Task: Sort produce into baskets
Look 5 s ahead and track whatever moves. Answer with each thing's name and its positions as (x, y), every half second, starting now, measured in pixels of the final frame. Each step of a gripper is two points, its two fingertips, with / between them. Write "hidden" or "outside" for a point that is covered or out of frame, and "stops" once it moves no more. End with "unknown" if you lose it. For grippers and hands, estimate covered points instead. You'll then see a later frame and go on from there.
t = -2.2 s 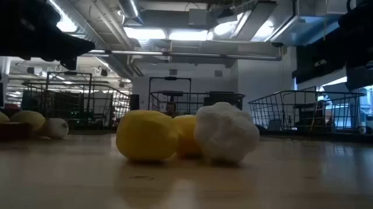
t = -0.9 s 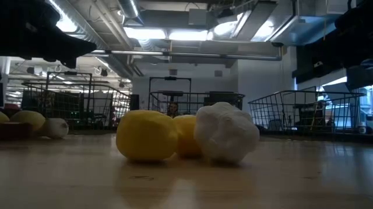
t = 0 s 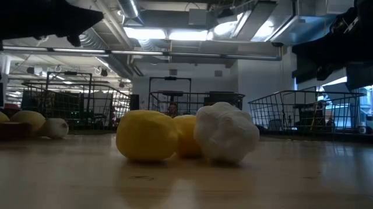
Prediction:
orange fruit: hidden hidden hidden hidden hidden hidden hidden hidden (162, 86) (136, 48) (106, 69)
robot's left gripper: (105, 15)/(105, 15) outside (163, 18)/(165, 13) (179, 39)/(186, 29) (187, 71)/(197, 61) (165, 106)/(178, 104) (159, 121)/(172, 122) (159, 132)/(168, 134) (160, 89)/(169, 87) (133, 53)/(141, 52) (102, 74)/(111, 77)
robot's right gripper: (292, 53)/(292, 53) (293, 36)/(293, 36) (293, 33)/(293, 34) (299, 23)/(292, 35) (299, 21)/(292, 34) (298, 24)/(292, 36) (297, 24)/(291, 37) (296, 28)/(291, 40) (296, 26)/(291, 38) (293, 30)/(292, 42) (292, 36)/(293, 47)

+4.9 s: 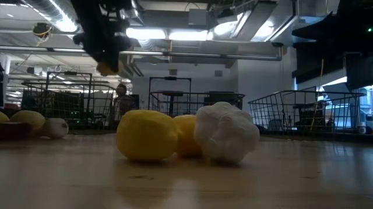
orange fruit: (109, 66) (96, 82) (94, 91) (87, 99) (77, 107) (68, 116) (60, 123) stops
robot's left gripper: (106, 70)/(115, 73) (93, 85)/(104, 88) (89, 93)/(99, 98) (83, 99)/(92, 106) (83, 98)/(93, 105) (111, 75)/(121, 75) (158, 54)/(164, 49) (187, 60)/(192, 54) (205, 73)/(210, 71) (209, 102)/(212, 103) (206, 126)/(208, 127)
robot's right gripper: (292, 34)/(293, 45) (292, 36)/(293, 48) (292, 37)/(293, 48) (292, 36)/(293, 47) (292, 36)/(293, 47) (292, 37)/(292, 48) (291, 39)/(292, 49) (291, 39)/(292, 50) (291, 40)/(292, 51) (290, 42)/(292, 53) (290, 45)/(291, 54)

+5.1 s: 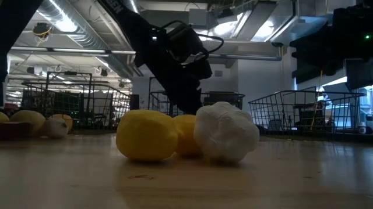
yellow lemon: hidden hidden hidden hidden (151, 59) (116, 67) (90, 80) (83, 103) (82, 122) stops
robot's left gripper: (206, 127)/(207, 128) (203, 129)/(204, 130) (201, 104)/(203, 103) (184, 63)/(186, 60) (146, 51)/(149, 50) (106, 57)/(112, 59) (90, 77)/(98, 80) (83, 95)/(91, 99) (81, 97)/(93, 102) (101, 78)/(111, 79) (129, 60)/(134, 56)

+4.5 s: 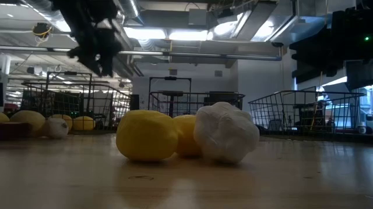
beige garlic bulb: hidden hidden hidden hidden hidden hidden hidden (191, 92) (211, 62) (231, 33) (235, 25)
robot's left gripper: (104, 76)/(113, 76) (130, 59)/(135, 54) (153, 52)/(156, 44) (178, 74)/(180, 69) (183, 105)/(183, 105) (171, 133)/(169, 137) (171, 132)/(170, 135) (185, 86)/(186, 84) (216, 43)/(220, 36) (232, 33)/(238, 23) (234, 31)/(239, 20)
robot's right gripper: (290, 47)/(291, 56) (290, 47)/(291, 56) (290, 47)/(291, 56) (290, 48)/(291, 57) (290, 49)/(291, 58) (289, 50)/(291, 59) (290, 48)/(290, 57) (296, 31)/(290, 43) (304, 8)/(295, 22) (301, 7)/(292, 20) (275, 2)/(271, 14)

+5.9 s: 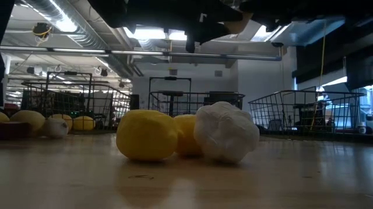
beige garlic bulb: (237, 22) (237, 23) (244, 28) (264, 43) (269, 64) (273, 84) (278, 105) (282, 122) (283, 125) (282, 126) (280, 128)
robot's left gripper: (236, 29)/(241, 18) (235, 29)/(241, 18) (231, 45)/(240, 31) (232, 46)/(241, 31) (232, 46)/(241, 31) (232, 46)/(241, 31) (231, 48)/(240, 34) stops
robot's right gripper: (240, 7)/(238, 11) (239, 11)/(239, 11) (245, 17)/(245, 18) (264, 34)/(264, 34) (267, 57)/(268, 57) (271, 86)/(272, 86) (275, 105)/(276, 105) (278, 120)/(279, 120) (277, 120)/(278, 120) (277, 120)/(278, 120) (275, 112)/(279, 112)

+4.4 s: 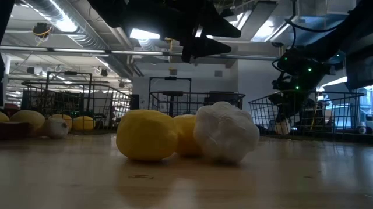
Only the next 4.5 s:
beige garlic bulb: (282, 125) (282, 127) (272, 130) stops
robot's right gripper: (277, 120)/(278, 120) (274, 117)/(278, 116) (275, 86)/(278, 87) (292, 70)/(294, 72) (314, 64)/(315, 68) (335, 64)/(335, 69) outside outside outside outside

